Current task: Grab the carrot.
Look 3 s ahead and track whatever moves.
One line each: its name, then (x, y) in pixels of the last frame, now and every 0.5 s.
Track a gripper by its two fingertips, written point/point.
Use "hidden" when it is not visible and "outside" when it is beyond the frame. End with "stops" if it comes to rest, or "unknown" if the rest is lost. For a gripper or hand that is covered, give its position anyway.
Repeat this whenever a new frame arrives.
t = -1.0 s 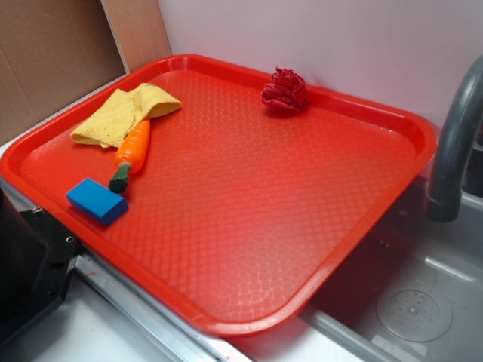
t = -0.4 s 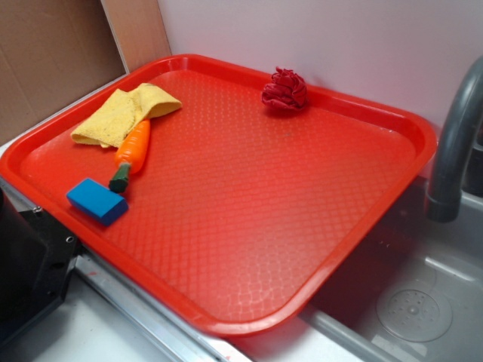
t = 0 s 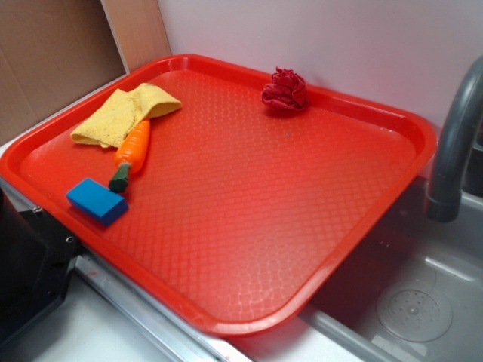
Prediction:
orange toy carrot: (132, 153) (132, 153) (132, 153) (132, 153) (132, 154) (132, 147) (131, 122)
robot's right gripper: outside (38, 58)/(102, 33) (79, 107)/(137, 90) (110, 144)/(165, 134) (120, 161)/(167, 154) (121, 163)/(159, 157) (129, 109)/(168, 107)

